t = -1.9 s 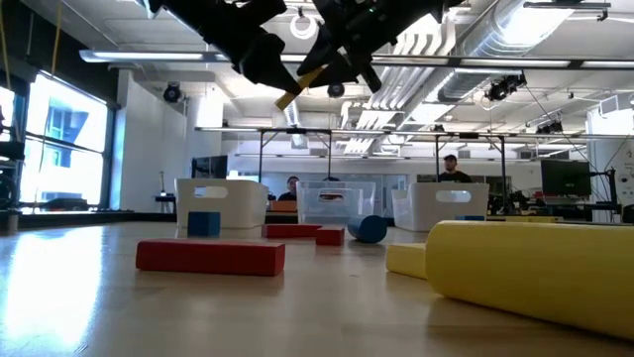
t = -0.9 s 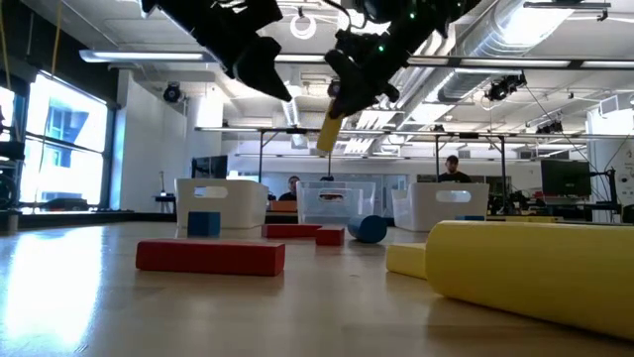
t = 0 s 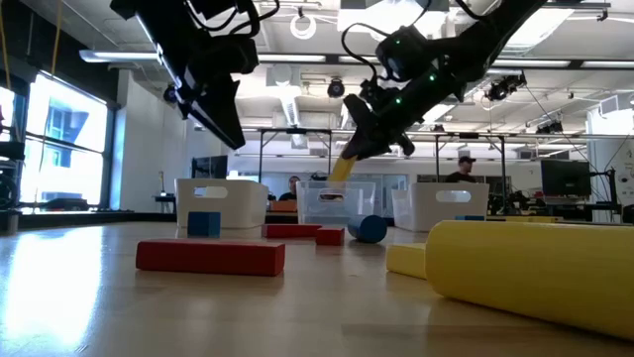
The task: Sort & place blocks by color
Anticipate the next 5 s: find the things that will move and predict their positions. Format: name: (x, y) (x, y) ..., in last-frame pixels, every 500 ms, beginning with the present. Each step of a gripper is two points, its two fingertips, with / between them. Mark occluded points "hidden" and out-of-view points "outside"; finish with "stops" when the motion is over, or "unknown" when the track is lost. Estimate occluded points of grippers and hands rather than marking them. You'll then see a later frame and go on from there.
yellow rectangular block: (341, 172) (338, 191) (335, 211) (332, 222) stops
robot's right gripper: (343, 158)/(345, 159) (340, 174)/(341, 175) (334, 171)/(344, 177) (345, 149)/(355, 158) (393, 170)/(400, 180) (436, 188)/(441, 195) (449, 158)/(453, 162) (466, 163)/(462, 164) (468, 189)/(458, 188) (474, 220)/(462, 215) (477, 237)/(467, 232)

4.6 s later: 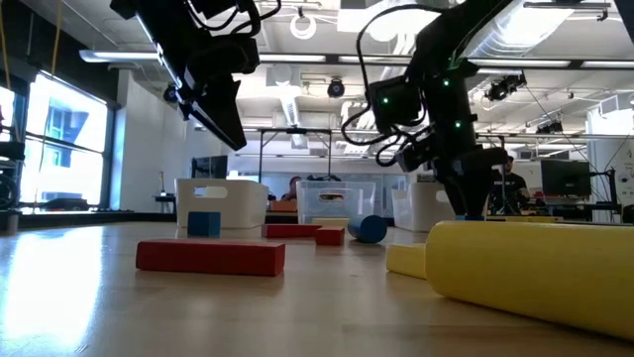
small blue block: (470, 224) hidden hidden (454, 178) (439, 159) (434, 164) (432, 176) (428, 182) hidden hidden hidden
long red block: (292, 231) (292, 231) (292, 231) (292, 231) (292, 231) (292, 231) (292, 231) (292, 231) (292, 231) (290, 220) (286, 201)
robot's left gripper: (239, 147)/(242, 146) (239, 147)/(242, 145) (239, 147)/(242, 145) (239, 147)/(242, 146) (249, 143)/(257, 137) (256, 151)/(265, 143) (270, 191)/(280, 185) (270, 220)/(282, 216) (274, 223)/(285, 220) (276, 239)/(286, 239) (280, 233)/(283, 234)
robot's right gripper: (475, 223)/(463, 219) (476, 236)/(468, 232) (477, 229)/(472, 226) (455, 191)/(452, 189) (436, 159)/(437, 156) (428, 161)/(433, 159) (425, 177)/(431, 175) (420, 185)/(428, 183) (412, 183)/(424, 180) (411, 183)/(423, 181) (406, 170)/(418, 171)

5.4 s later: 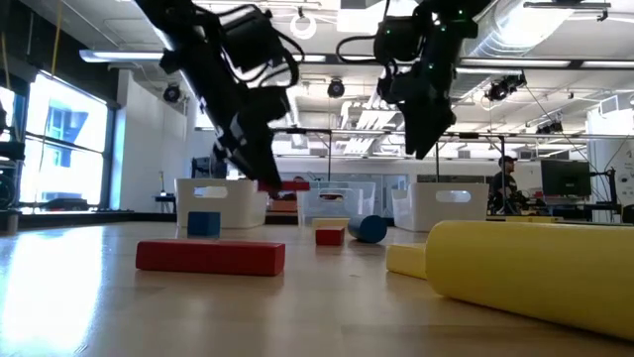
long red block: (283, 185) (254, 153) hidden hidden hidden hidden hidden hidden hidden hidden hidden
robot's left gripper: (271, 188)/(274, 187) (244, 149)/(249, 149) (220, 169)/(226, 169) (211, 181)/(222, 182) stops
robot's right gripper: (410, 154)/(419, 159) (435, 149)/(438, 155) (492, 143)/(485, 149) (537, 132)/(522, 142) (609, 104)/(585, 124) outside outside outside outside outside outside

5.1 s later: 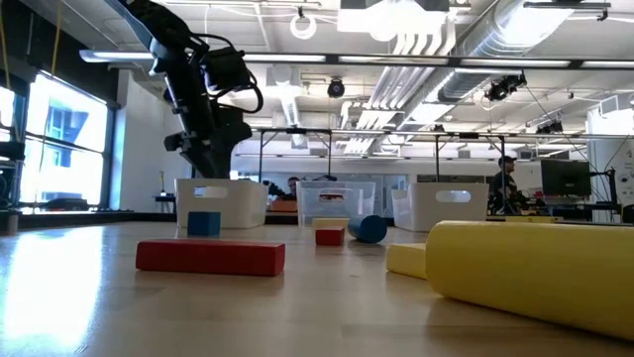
slim yellow block: hidden (624, 95) (454, 95) (378, 84) (353, 90) (347, 139) (341, 163) (337, 180) (335, 206) (334, 222) (334, 222)
robot's left gripper: (214, 182)/(226, 183) (215, 182)/(227, 183) (222, 172)/(233, 173) (221, 158)/(231, 158) (222, 156)/(231, 155) (223, 149)/(228, 144) (219, 140)/(219, 130) (223, 133)/(220, 120) (215, 129)/(209, 113) (209, 125)/(196, 103) (239, 86)/(227, 52)
robot's right gripper: outside outside (450, 101)/(449, 102) (363, 87)/(366, 87) (351, 87)/(354, 88) (341, 147)/(344, 147) (338, 171)/(343, 170) (332, 169)/(342, 167) (329, 167)/(343, 165) (324, 138)/(338, 140) (329, 99)/(342, 105)

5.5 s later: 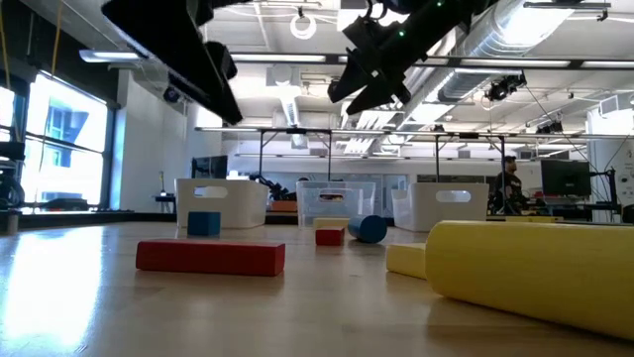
long red block: (210, 257) (210, 257) (217, 249) (232, 234) (246, 219) (242, 171) (238, 123) (229, 148) (229, 176) hidden hidden
robot's left gripper: (237, 119)/(218, 95) (245, 198)/(215, 190) (221, 255)/(173, 262) (224, 262)/(203, 270) (239, 225)/(230, 225) (240, 127)/(238, 126) (231, 124)/(233, 124) (219, 153)/(222, 153) (222, 177)/(228, 177) (229, 160)/(238, 160) (227, 147)/(235, 146)
robot's right gripper: (332, 101)/(345, 112) (335, 104)/(349, 117) (344, 114)/(360, 125) (347, 116)/(363, 127) (349, 116)/(363, 130) (345, 107)/(359, 123) (353, 88)/(370, 112) (370, 57)/(390, 88) (383, 23)/(405, 72) outside outside

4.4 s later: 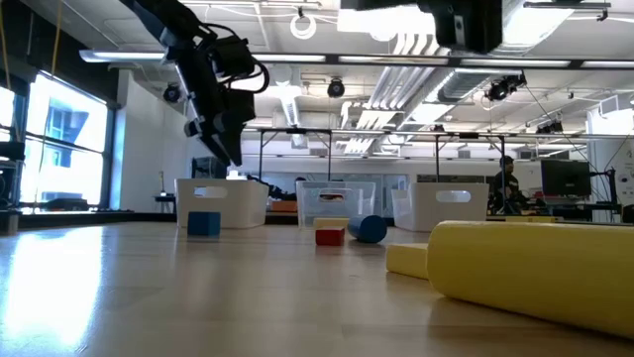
yellow cylinder: (537, 275) (537, 275) (537, 275) (537, 275) (537, 275) (537, 275) (537, 275) (538, 271) (533, 211) (384, 115) (342, 94)
robot's left gripper: (228, 165)/(238, 165) (227, 147)/(236, 146) (222, 149)/(230, 148) (221, 149)/(230, 148) (221, 149)/(230, 148) (221, 149)/(230, 148) (221, 149)/(230, 148) (221, 149)/(230, 148) (222, 148)/(231, 147) (215, 148)/(222, 149) (210, 149)/(219, 150)
robot's right gripper: outside/(358, 0) outside outside outside/(442, 32) outside/(488, 83) (490, 37)/(531, 103) (514, 183)/(553, 211) (540, 289)/(568, 289) (527, 224)/(536, 230) (374, 117)/(382, 119) (333, 92)/(339, 93)

